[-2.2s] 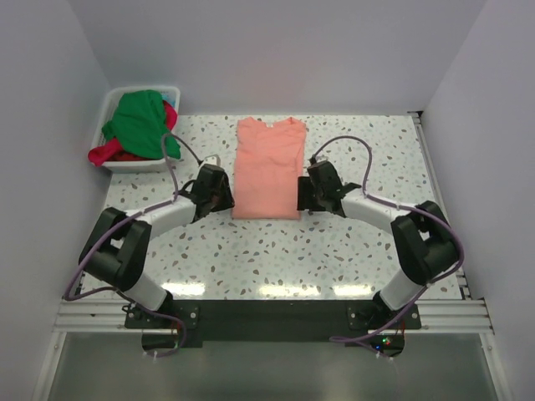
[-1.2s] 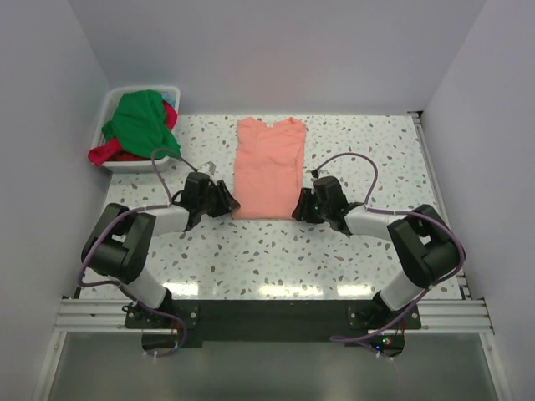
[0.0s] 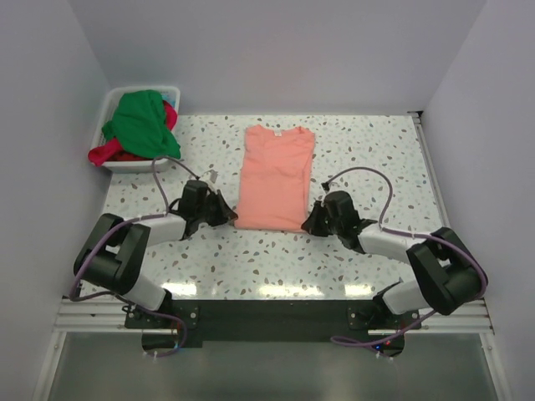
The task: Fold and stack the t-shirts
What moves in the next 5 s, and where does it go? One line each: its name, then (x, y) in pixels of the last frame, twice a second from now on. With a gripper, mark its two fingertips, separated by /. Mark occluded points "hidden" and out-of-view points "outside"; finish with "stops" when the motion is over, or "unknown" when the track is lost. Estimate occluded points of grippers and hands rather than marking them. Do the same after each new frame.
salmon pink t-shirt: (275, 179) (282, 191) (285, 195) (288, 196) (288, 189) (289, 191) (291, 198) stops
robot's left gripper: (236, 216)/(236, 216) (249, 233)/(249, 233) (248, 234)/(248, 234) (251, 226)/(251, 226) (251, 209)/(251, 209) (251, 212)/(251, 212) (245, 235)/(259, 235) (260, 256)/(273, 257) (264, 258)/(272, 258) (270, 258)/(272, 258) (264, 254)/(264, 254)
robot's right gripper: (303, 226)/(303, 226) (313, 237)/(313, 237) (319, 241)/(319, 241) (324, 239)/(324, 239) (326, 220)/(326, 220) (326, 221)/(326, 221) (331, 233)/(331, 233) (333, 242)/(340, 243) stops

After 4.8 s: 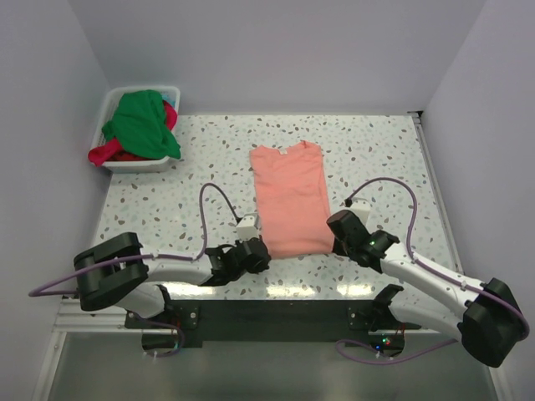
salmon pink t-shirt: (292, 200) (288, 203) (288, 203) (288, 203) (287, 205) (285, 211) (283, 206) (283, 197) (284, 192) (284, 188) (282, 183)
robot's left gripper: (269, 257)/(269, 257) (258, 254)/(258, 254) (256, 255)/(256, 255) (256, 256)/(256, 256) (255, 256)/(255, 256) (252, 270)/(252, 270) (247, 254)/(247, 254) (248, 220)/(248, 220) (251, 196)/(251, 196) (247, 181)/(247, 181) (246, 163)/(246, 163)
robot's right gripper: (336, 243)/(341, 244) (328, 250)/(338, 251) (319, 248)/(330, 250) (317, 254)/(325, 256) (317, 255)/(317, 255) (317, 263)/(317, 263) (321, 241)/(321, 241) (320, 228)/(320, 228) (319, 204)/(319, 204) (314, 177)/(314, 177) (308, 157)/(308, 157)

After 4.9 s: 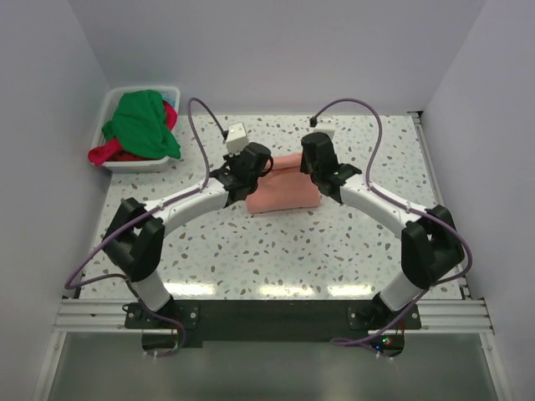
salmon pink t-shirt: (283, 183) (282, 182) (282, 181) (282, 180) (282, 180) (283, 179) (282, 184) (281, 190) (280, 190) (280, 193) (278, 194)
robot's left gripper: (246, 164)/(246, 164) (249, 162)/(249, 162) (251, 160)/(253, 160) (248, 150)/(258, 148) (252, 146)/(262, 144) (265, 172)/(275, 172) (253, 196)/(262, 196) (247, 197)/(257, 196) (249, 192)/(259, 192) (251, 206)/(260, 206) (247, 214)/(257, 214)
robot's right gripper: (309, 157)/(309, 157) (306, 160)/(306, 160) (301, 156)/(308, 157) (298, 155)/(309, 157) (299, 151)/(309, 152) (298, 163)/(309, 163) (299, 200)/(308, 200) (304, 201)/(312, 201) (296, 199)/(305, 198) (295, 209)/(304, 209) (300, 222)/(308, 222)

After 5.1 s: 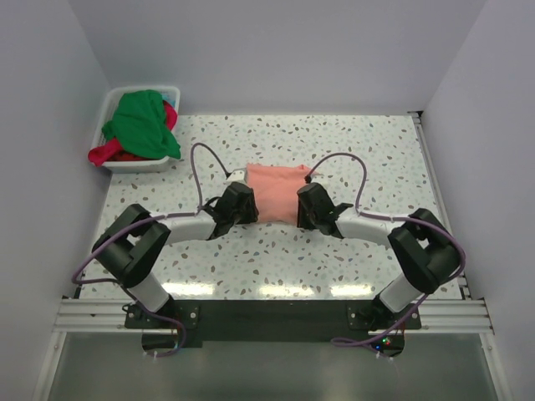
salmon pink t-shirt: (278, 195) (278, 195) (278, 195) (278, 195) (277, 196) (277, 195) (297, 187) (320, 167) (343, 147) (363, 137) (380, 135)
robot's left gripper: (248, 213)/(257, 213) (239, 206)/(249, 206) (225, 190)/(240, 187) (212, 197)/(231, 193) (208, 197)/(227, 193) (208, 198)/(227, 193) (209, 198)/(228, 194) (218, 193)/(237, 189) (222, 192)/(241, 188) (225, 193)/(243, 190) (227, 194)/(245, 191)
robot's right gripper: (299, 221)/(307, 221) (313, 216)/(323, 216) (315, 199)/(337, 203) (306, 195)/(326, 201) (296, 186)/(310, 191) (302, 195)/(303, 195) (323, 175)/(323, 175) (348, 142)/(348, 142) (380, 131)/(380, 131) (406, 125)/(406, 125) (408, 124)/(423, 126)

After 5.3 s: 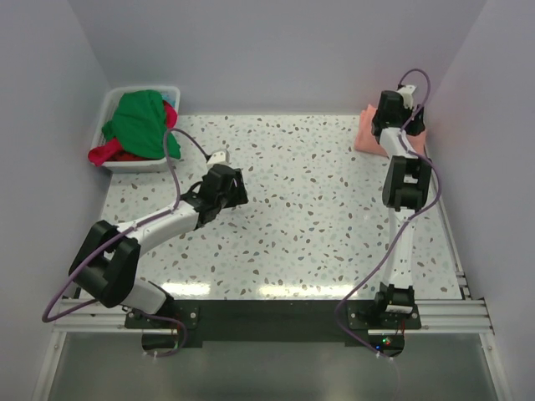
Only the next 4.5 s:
salmon pink t-shirt: (390, 134) (391, 134) (392, 135) (393, 136) (394, 137) (397, 138) stops
robot's left gripper: (228, 196)/(245, 193) (227, 198)/(245, 195) (226, 196)/(244, 193) (226, 196)/(244, 193) (226, 196)/(244, 193) (225, 196)/(243, 194) (224, 196)/(243, 193) (219, 196)/(240, 192) (218, 193)/(241, 190) (215, 197)/(239, 196)
robot's right gripper: (408, 123)/(425, 127) (383, 123)/(400, 127) (368, 134)/(371, 135) (363, 144)/(366, 144) (371, 151)/(373, 152) (381, 155)/(383, 155) (381, 145)/(389, 147) (360, 136)/(374, 139) (330, 160)/(348, 161) (307, 192)/(324, 190)

